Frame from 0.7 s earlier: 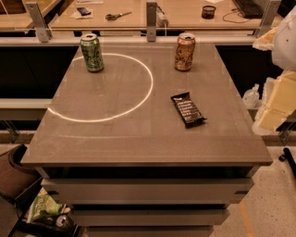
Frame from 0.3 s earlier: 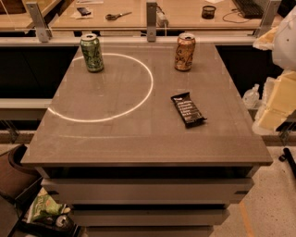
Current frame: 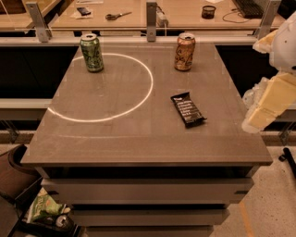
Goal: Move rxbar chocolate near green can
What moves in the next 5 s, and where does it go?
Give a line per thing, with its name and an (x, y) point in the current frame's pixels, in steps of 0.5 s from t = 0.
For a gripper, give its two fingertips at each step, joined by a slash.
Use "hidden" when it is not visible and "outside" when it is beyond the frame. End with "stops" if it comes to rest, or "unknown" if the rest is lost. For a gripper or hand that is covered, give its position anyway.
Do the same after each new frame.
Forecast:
white gripper with yellow fingers: (247, 128)/(255, 47) (220, 132)/(241, 67) (192, 136)/(228, 87) (175, 132)/(222, 98) (179, 117)/(231, 91) (180, 107)/(234, 86) (172, 104)/(228, 82) (161, 105)/(216, 84) (156, 112)/(209, 92) (153, 118)/(206, 99) (158, 115)/(205, 99)

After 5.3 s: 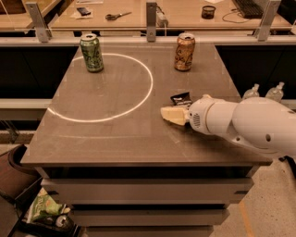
black chocolate rxbar: (188, 110) (188, 110) (187, 109) (187, 109) (186, 109) (179, 86) (171, 62) (155, 56) (140, 50) (134, 48) (129, 48)
white gripper with yellow fingers: (164, 112)/(204, 99) (173, 108)/(201, 99) (176, 107)/(197, 100) (177, 106)/(194, 100) (177, 106)/(191, 100) (170, 83)/(183, 76) (162, 61)/(176, 53) (146, 54)/(160, 47) (130, 48)/(144, 41) (124, 47)/(138, 40) (120, 46)/(133, 40)

